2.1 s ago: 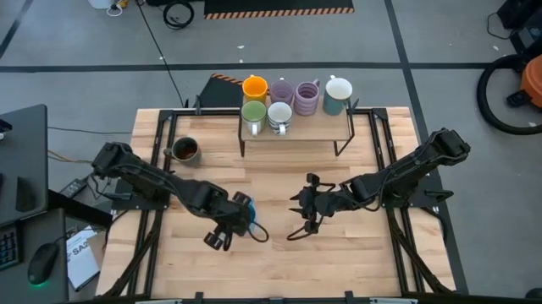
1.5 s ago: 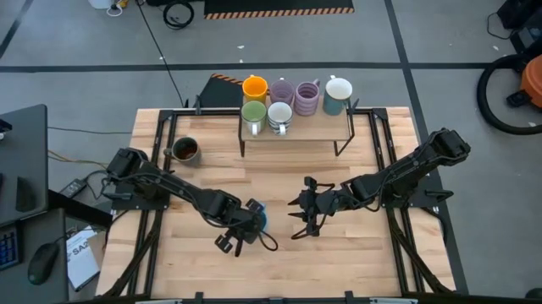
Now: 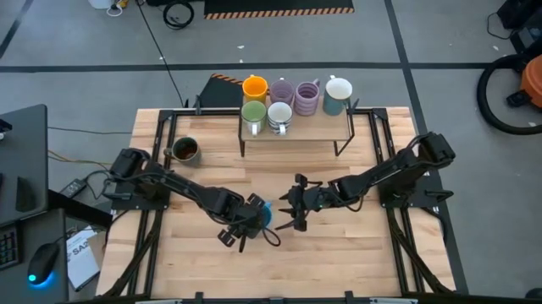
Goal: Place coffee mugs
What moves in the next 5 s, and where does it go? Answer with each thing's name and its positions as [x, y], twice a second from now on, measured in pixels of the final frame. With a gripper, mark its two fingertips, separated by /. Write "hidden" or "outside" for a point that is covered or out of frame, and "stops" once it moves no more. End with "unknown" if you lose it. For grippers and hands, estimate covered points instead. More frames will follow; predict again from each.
blue mug: [260, 216] [260, 216] [259, 216] [259, 217] [259, 219] [261, 226] [261, 231] stops
robot's left gripper: [254, 222]/[248, 230] [254, 222]/[249, 230] [254, 222]/[250, 231] [259, 228]/[255, 237] [260, 228]/[256, 237] [257, 219]/[253, 228] [254, 214]/[251, 224] [253, 219]/[250, 229] [250, 226]/[247, 236] [245, 238]/[242, 248] [246, 241]/[245, 251]
robot's right gripper: [279, 209]/[280, 198] [273, 198]/[274, 187] [270, 194]/[270, 183] [268, 194]/[268, 182] [270, 204]/[268, 193] [274, 220]/[273, 209] [278, 233]/[278, 222] [280, 255]/[278, 243] [281, 248]/[278, 236] [281, 231]/[277, 220] [280, 233]/[277, 222]

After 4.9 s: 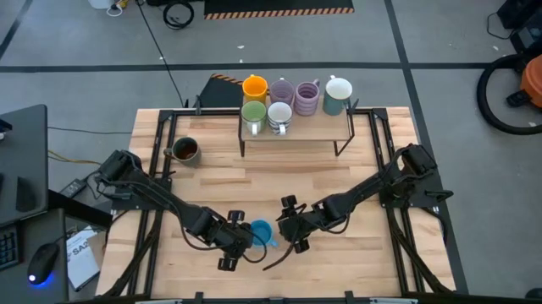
blue mug: [262, 233] [266, 231] [272, 229] [272, 229] [276, 228] [285, 228] [288, 229] [292, 226] [299, 218] [306, 209] [308, 183]
robot's left gripper: [246, 241]/[244, 250] [252, 230]/[252, 240] [258, 218]/[258, 228] [254, 231]/[253, 240] [262, 231]/[260, 241] [273, 232]/[272, 242] [273, 235]/[271, 244] [276, 232]/[275, 241] [269, 227]/[267, 237] [264, 218]/[262, 228] [272, 226]/[268, 236]
robot's right gripper: [279, 232]/[276, 220] [281, 246]/[278, 234] [284, 254]/[281, 242] [285, 256]/[282, 244] [287, 256]/[283, 243] [287, 247]/[285, 235] [295, 249]/[293, 237] [294, 244]/[292, 234] [298, 238]/[297, 234] [309, 221]/[308, 219] [314, 193]/[313, 190]

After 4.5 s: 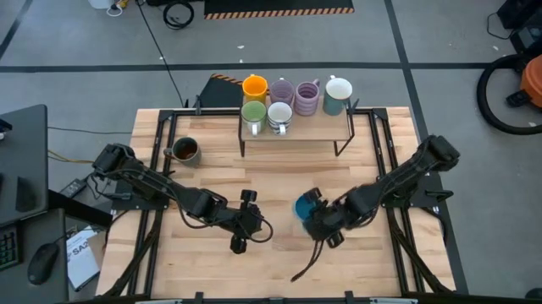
blue mug: [306, 209] [308, 183] [310, 161] [308, 139] [309, 124] [306, 121] stops
robot's left gripper: [264, 218]/[262, 228] [272, 226]/[268, 236] [271, 220]/[268, 230] [264, 207]/[262, 217] [263, 190]/[261, 199] [263, 184]/[261, 193] [263, 183]/[261, 192] [263, 183]/[261, 192] [261, 182]/[258, 191] [252, 177]/[251, 186] [250, 176]/[249, 185]
robot's right gripper: [309, 221]/[308, 219] [314, 193]/[313, 190] [314, 174]/[312, 172] [312, 150]/[311, 147] [311, 136]/[310, 134] [309, 133]/[308, 131] [308, 131]/[306, 129] [306, 130]/[304, 127] [310, 128]/[308, 122] [316, 130]/[314, 123] [321, 124]/[320, 116]

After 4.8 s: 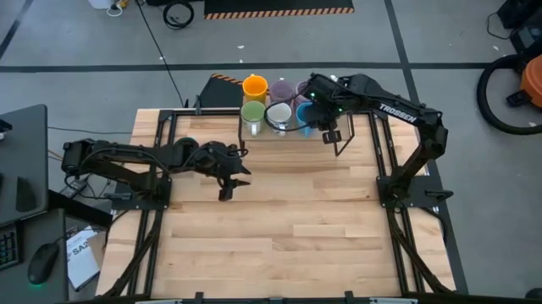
robot's left gripper: [251, 174]/[251, 183] [250, 174]/[249, 184] [249, 175]/[248, 184] [249, 175]/[249, 184] [249, 176]/[248, 185] [225, 170]/[226, 179] [203, 160]/[206, 168] [193, 153]/[197, 160] [185, 158]/[188, 165] [185, 160]/[187, 166] [196, 167]/[197, 168]
robot's right gripper: [316, 127]/[314, 120] [325, 121]/[325, 114] [322, 126]/[323, 119] [319, 123]/[320, 117] [317, 119]/[319, 113] [321, 119]/[324, 111] [311, 142]/[312, 134] [307, 149]/[308, 141] [301, 156]/[301, 148] [298, 160]/[298, 153] [299, 166]/[299, 158]

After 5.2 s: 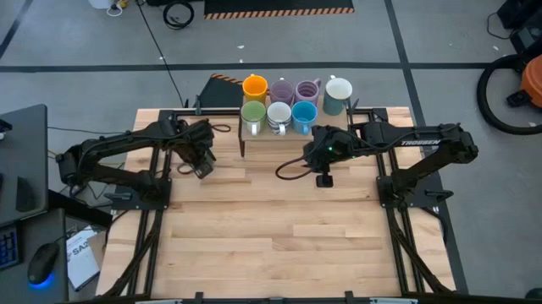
grey mug with dark interior: [196, 158] [217, 174] [235, 184] [249, 184] [261, 181] [266, 179] [268, 177] [272, 180] [273, 181] stops
robot's left gripper: [202, 164]/[203, 164] [219, 176]/[220, 177] [236, 189]/[236, 190] [251, 192]/[251, 193] [264, 192]/[264, 193] [270, 190]/[269, 191] [269, 188]/[269, 190] [273, 188]/[273, 193] [276, 188]/[275, 195] [265, 178]/[264, 186] [256, 163]/[257, 170]
robot's right gripper: [302, 167]/[301, 159] [307, 167]/[307, 159] [309, 174]/[309, 166] [315, 184]/[314, 176] [321, 185]/[321, 178] [323, 191]/[323, 184] [321, 196]/[321, 189] [321, 196]/[321, 189] [319, 191]/[319, 184] stops

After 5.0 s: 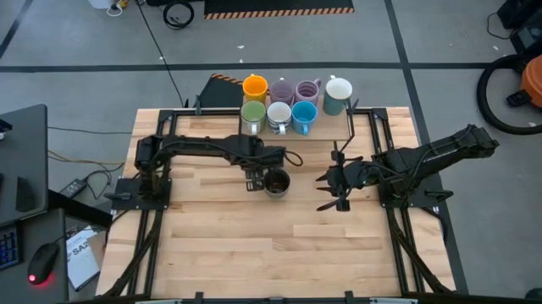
robot's left gripper: [256, 163]/[257, 170] [255, 174]/[255, 180] [256, 187]/[256, 194] [270, 203]/[270, 210] [280, 207]/[279, 214] [281, 217]/[278, 224] [293, 211]/[291, 218] [285, 210]/[282, 218] [276, 221]/[273, 227] [268, 217]/[266, 223] [260, 211]/[259, 217]
robot's right gripper: [317, 189]/[316, 181] [316, 191]/[316, 183] [316, 191]/[316, 183] [315, 190]/[315, 183] [315, 190]/[315, 183] [315, 190]/[314, 182] [315, 190]/[314, 183] [305, 196]/[305, 189] [296, 204]/[296, 195] [296, 205]/[295, 192] [295, 204]/[292, 188]

